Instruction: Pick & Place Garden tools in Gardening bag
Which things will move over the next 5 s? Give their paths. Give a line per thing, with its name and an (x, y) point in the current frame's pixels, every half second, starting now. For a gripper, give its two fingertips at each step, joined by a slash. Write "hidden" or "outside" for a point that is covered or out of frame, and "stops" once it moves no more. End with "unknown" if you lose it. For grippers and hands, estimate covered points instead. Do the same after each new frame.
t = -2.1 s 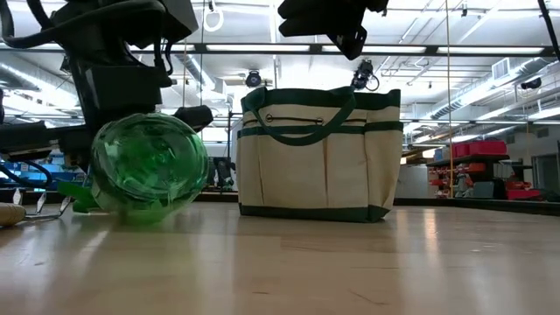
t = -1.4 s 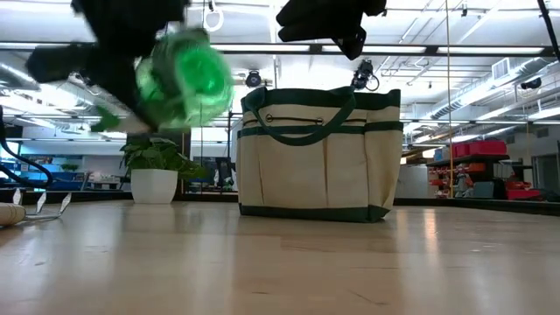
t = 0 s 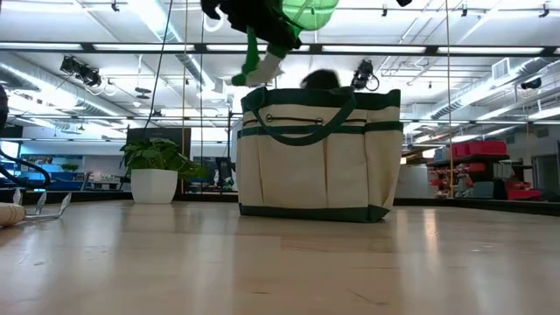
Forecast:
green spray bottle: (291, 19) (316, 32) (319, 61) (299, 84) (288, 99) (282, 101) (279, 107) (279, 114) (277, 118) (275, 119) hidden
beige and green gardening bag: (319, 155) (319, 155) (318, 155) (306, 155) (281, 156) (273, 154) (268, 153) stops
robot's left gripper: (300, 42)/(296, 43) (327, 49)/(324, 50) (323, 82)/(318, 85) (298, 109)/(292, 111) (280, 121)/(273, 123) (276, 124)/(268, 125) (271, 127)/(263, 129) (262, 128)/(251, 132) (266, 85)/(257, 85) (285, 93)/(279, 91) (308, 92)/(303, 89)

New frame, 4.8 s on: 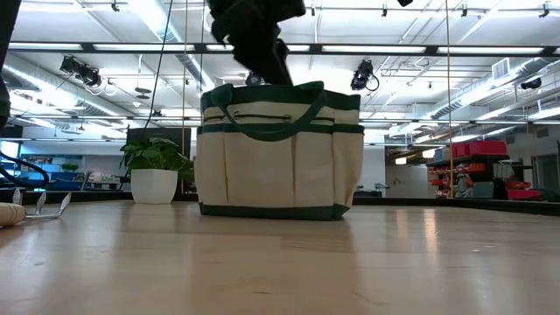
beige and green gardening bag: (278, 152) (250, 157) (244, 153) stops
robot's left gripper: (294, 94)/(289, 93) (308, 137)/(303, 138) (302, 92)/(298, 90) (234, 24)/(227, 13) (203, 27)/(195, 15) stops
robot's right gripper: outside outside outside (390, 15)/(391, 28) (521, 68)/(524, 80) outside outside outside outside outside outside

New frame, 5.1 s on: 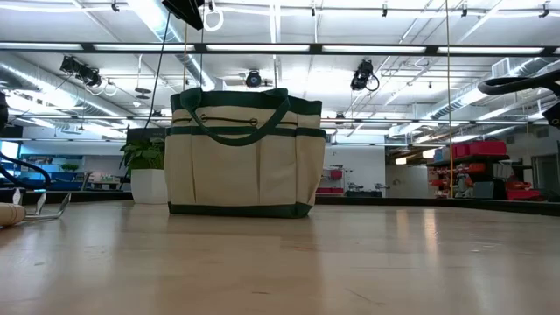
red and black gardening glove: hidden hidden (544, 181) (486, 127) (392, 86) (333, 67) (297, 63) (261, 60) (254, 70) (246, 76) (232, 78)
robot's right gripper: outside outside outside (479, 113)/(479, 113) (388, 72)/(388, 72) (325, 45)/(325, 45) (293, 25)/(293, 25) (270, 54)/(270, 54) (266, 67)/(266, 67) (261, 74)/(261, 74) (244, 70)/(244, 70)

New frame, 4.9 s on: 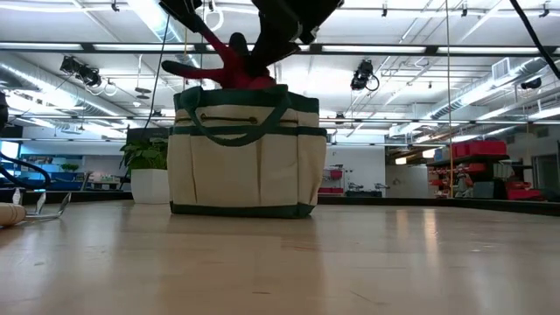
beige and green gardening bag: (246, 153) (248, 153) (252, 152) (253, 152) (259, 151) (260, 151) (260, 151) (263, 152) (275, 153) (277, 153) (283, 154)
red and black gardening glove: (233, 72) (229, 96) (227, 92) (228, 92) (231, 91) (230, 95) (230, 96) (234, 101) (248, 101) (255, 96) (261, 98)
robot's right gripper: (248, 69)/(248, 69) (245, 101)/(245, 101) (242, 94)/(242, 94) (242, 95)/(242, 94) (245, 90)/(249, 89) (265, 84)/(278, 92) (257, 95)/(273, 105) (263, 117)/(272, 121) (282, 122)/(282, 122) (300, 108)/(300, 108) (304, 112)/(304, 112)

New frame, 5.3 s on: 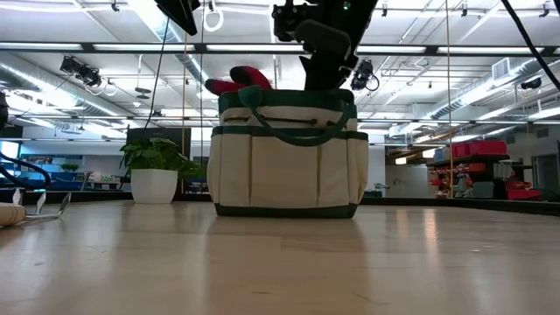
red and black gardening glove: (264, 100) (266, 116) stops
robot's left gripper: (195, 34)/(186, 23) (195, 34)/(186, 23) (195, 34)/(185, 23) (187, 35)/(176, 22) (130, 50)/(103, 33) (83, 115)/(45, 106) (56, 142)/(5, 137) (46, 162)/outside (47, 177)/outside (43, 214)/outside (45, 225)/outside
robot's right gripper: (303, 118)/(303, 118) (296, 138)/(296, 138) (295, 134)/(297, 134) (295, 92)/(298, 95) (295, 71)/(298, 77) (291, 68)/(295, 75) (289, 67)/(292, 74) (285, 64)/(289, 71) (284, 63)/(287, 70) stops

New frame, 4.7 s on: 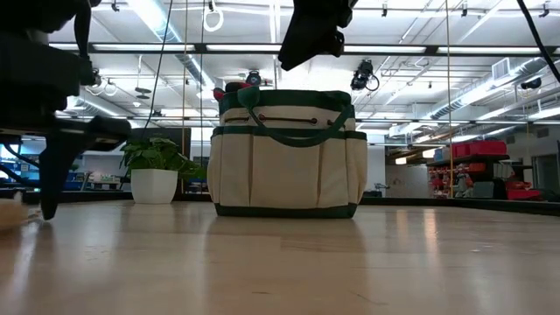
hand rake with wooden handle: (9, 213) (20, 212) (42, 201) (82, 169) (150, 103) (219, 37) (236, 59) (254, 80) (260, 91) (260, 101) hidden
robot's left gripper: (44, 225)/outside (41, 226)/outside (21, 229)/(1, 231) (83, 162)/(70, 163) (178, 56)/(174, 57) (214, 43)/(212, 44) (243, 58)/(240, 59) (260, 78)/(257, 79) (258, 95)/(255, 97) (257, 101)/(255, 103) (266, 110)/(263, 112)
robot's right gripper: (281, 61)/(284, 68) (281, 61)/(284, 67) (281, 61)/(284, 67) (284, 63)/(287, 70) (299, 59)/(303, 63) (329, 49)/(333, 53) (358, 38)/(363, 41) (368, 41)/(373, 43) (369, 42)/(374, 44) (373, 44)/(377, 46) (381, 48)/(384, 50)

